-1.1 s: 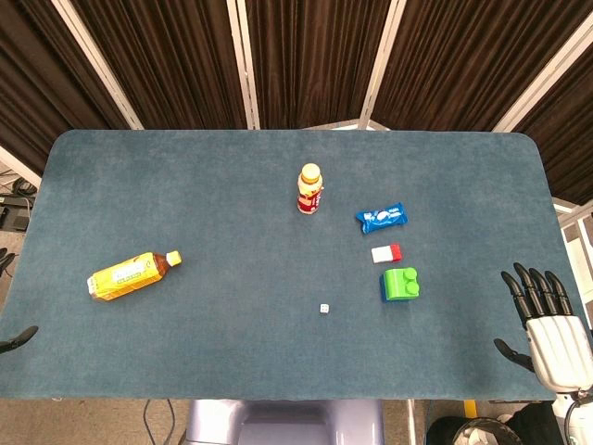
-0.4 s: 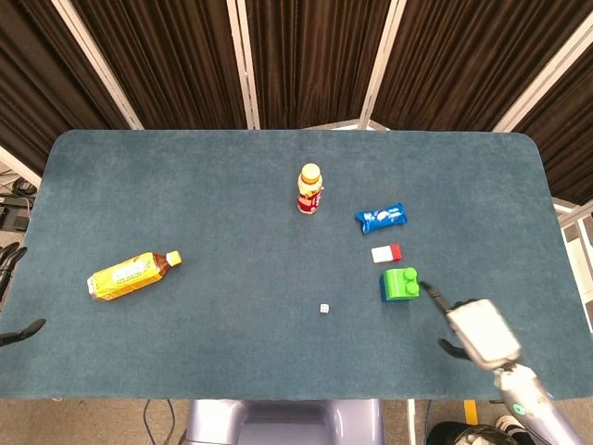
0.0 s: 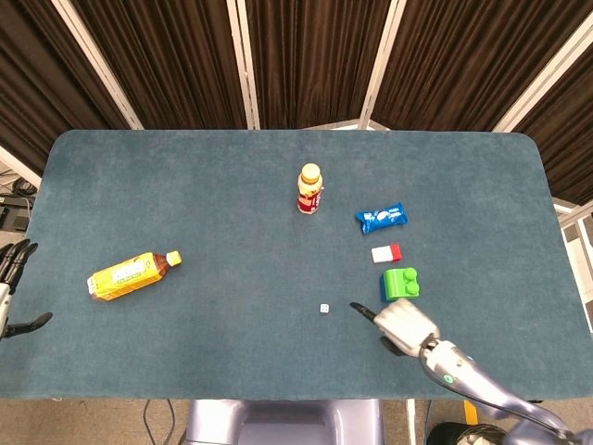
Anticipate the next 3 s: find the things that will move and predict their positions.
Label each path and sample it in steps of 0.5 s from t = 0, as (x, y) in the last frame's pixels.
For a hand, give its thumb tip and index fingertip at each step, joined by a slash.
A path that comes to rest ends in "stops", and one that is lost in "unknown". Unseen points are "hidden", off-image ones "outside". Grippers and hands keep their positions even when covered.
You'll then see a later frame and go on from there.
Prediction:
left robot hand: (51, 314)/(37, 244) (62, 312)/(52, 245) stops
right robot hand: (382, 338)/(351, 304) (363, 337)/(333, 304) (357, 338)/(327, 307) (352, 340)/(322, 310) (355, 343)/(325, 311) (356, 363)/(323, 336) (390, 333)/(356, 296)

